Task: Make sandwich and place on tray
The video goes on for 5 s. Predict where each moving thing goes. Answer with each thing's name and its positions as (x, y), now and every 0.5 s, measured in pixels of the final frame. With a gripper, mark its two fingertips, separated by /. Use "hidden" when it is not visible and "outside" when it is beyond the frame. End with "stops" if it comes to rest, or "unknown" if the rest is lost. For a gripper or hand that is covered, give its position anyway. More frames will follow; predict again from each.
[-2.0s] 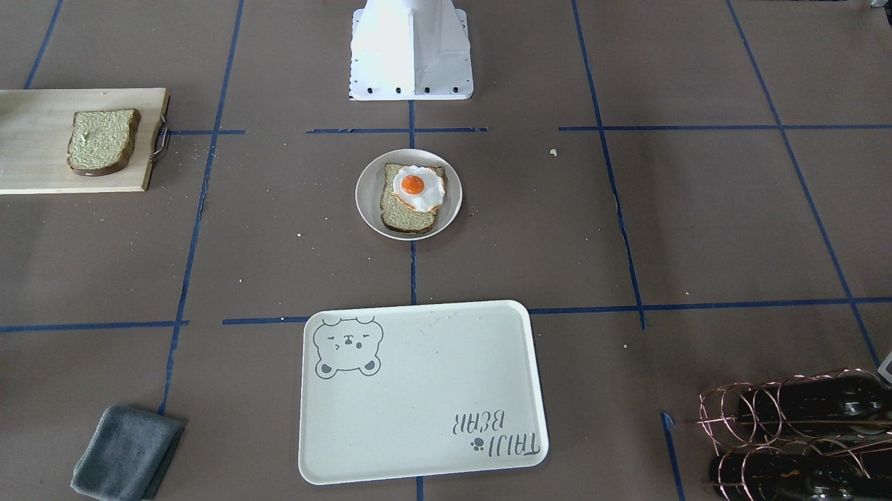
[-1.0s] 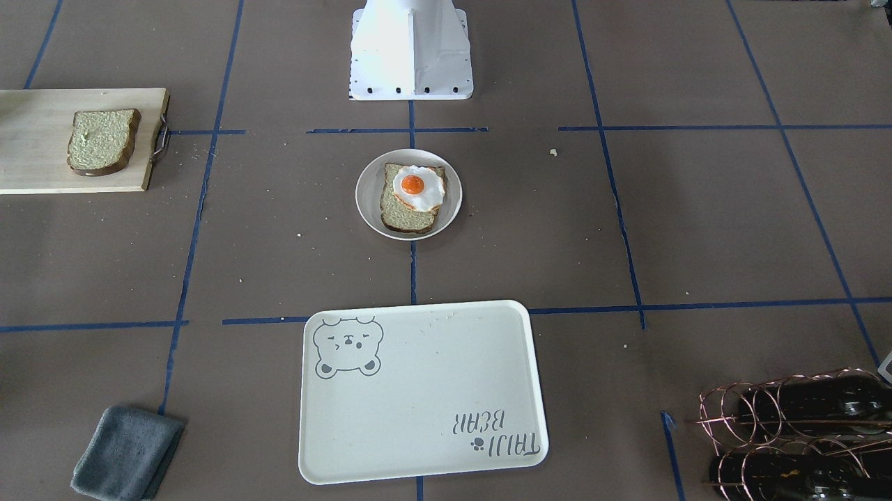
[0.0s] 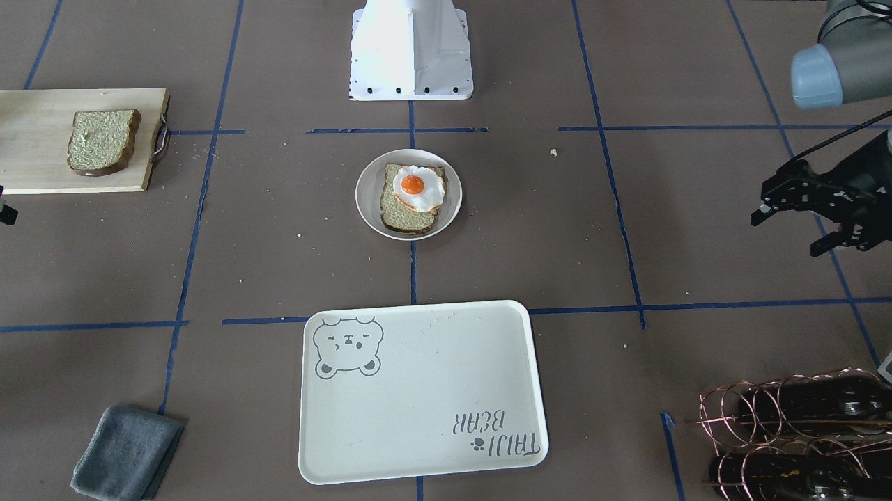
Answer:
plain bread slice: (103, 141) (103, 141) (103, 141) (103, 141) (103, 141) (103, 141) (102, 141) (110, 142) (127, 146) (176, 156) (290, 172)
robot's left gripper: (808, 251)/(752, 222) (717, 242)/(666, 224) (649, 232)/(602, 218) (629, 230)/(582, 216) (622, 228)/(575, 214) stops
robot's right gripper: (15, 218)/outside (45, 180)/outside (76, 146)/(30, 147) (90, 138)/(48, 140) (92, 136)/(58, 138) (88, 135)/(60, 137) (88, 137)/(64, 138) (87, 139)/(80, 140) (97, 134)/(90, 136) (147, 148)/(145, 149) (288, 168)/(285, 169)

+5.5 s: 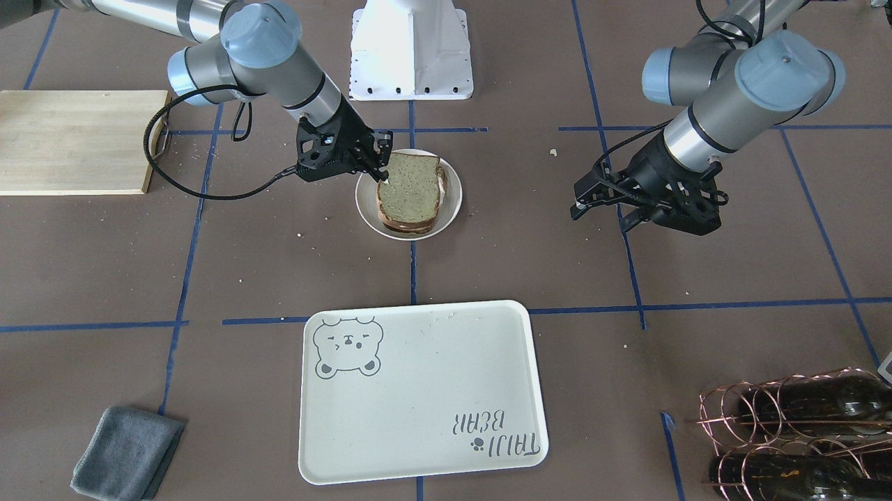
plain bread slice: (411, 189) (412, 190) (414, 192) (414, 192) (414, 192) (412, 189) (409, 185) (402, 188) (412, 243) (423, 303) (431, 351)
round white plate: (408, 195) (408, 195) (408, 195) (408, 195) (408, 195) (408, 192) (407, 188) (402, 189) (409, 241) (418, 299) (424, 346)
bread slice with fried egg: (411, 198) (411, 198) (411, 198) (411, 198) (411, 198) (410, 195) (408, 191) (402, 193) (411, 246) (421, 303) (428, 349)
robot's left gripper: (619, 228)/(573, 216) (619, 228)/(572, 217) (599, 225)/(553, 213) (536, 209)/(493, 201) (488, 190)/(453, 185) (468, 189)/(447, 186) (455, 188)/(451, 187) (450, 187)/(447, 187) (451, 189)/(448, 189) (447, 242)/(445, 243) (459, 316)/(458, 318)
robot's right gripper: (385, 179)/(381, 180) (394, 184)/(390, 185) (399, 180)/(366, 187) (344, 200)/(294, 206) (272, 222)/(215, 232) (251, 226)/(193, 237) (249, 226)/(191, 237) (242, 227)/(184, 238) (225, 229)/(166, 238) (129, 234)/(66, 247) (31, 247)/outside

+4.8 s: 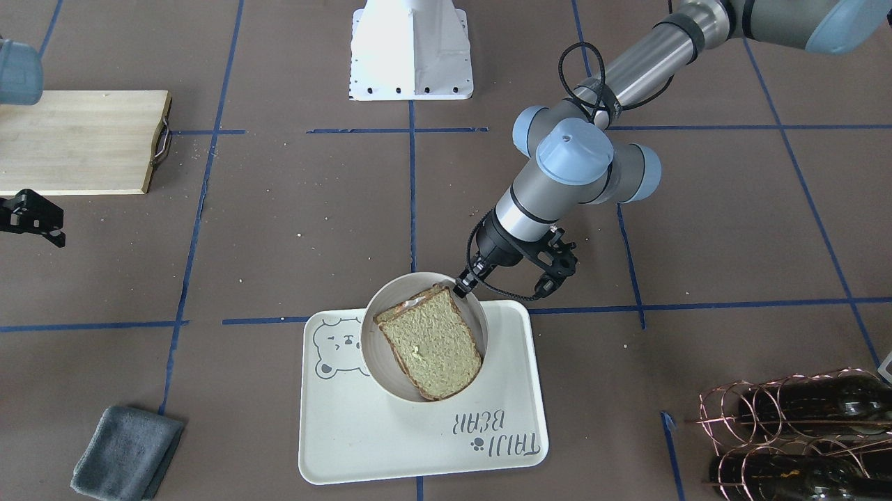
plain bread slice: (431, 342) (431, 367) (431, 391) stops
round white plate: (424, 337) (425, 363) (426, 390) (426, 397) stops
bread slice with fried egg: (428, 341) (428, 365) (428, 389) stops
robot's left gripper: (457, 292)/(456, 293) (456, 338)/(455, 340) (457, 336)/(452, 343) (502, 298)/(475, 321) (571, 266)/(527, 273) (694, 254)/(635, 251) (859, 242)/(790, 228) outside/(866, 210) outside outside outside
robot's right gripper: (61, 242)/outside outside outside outside outside outside outside outside outside outside outside

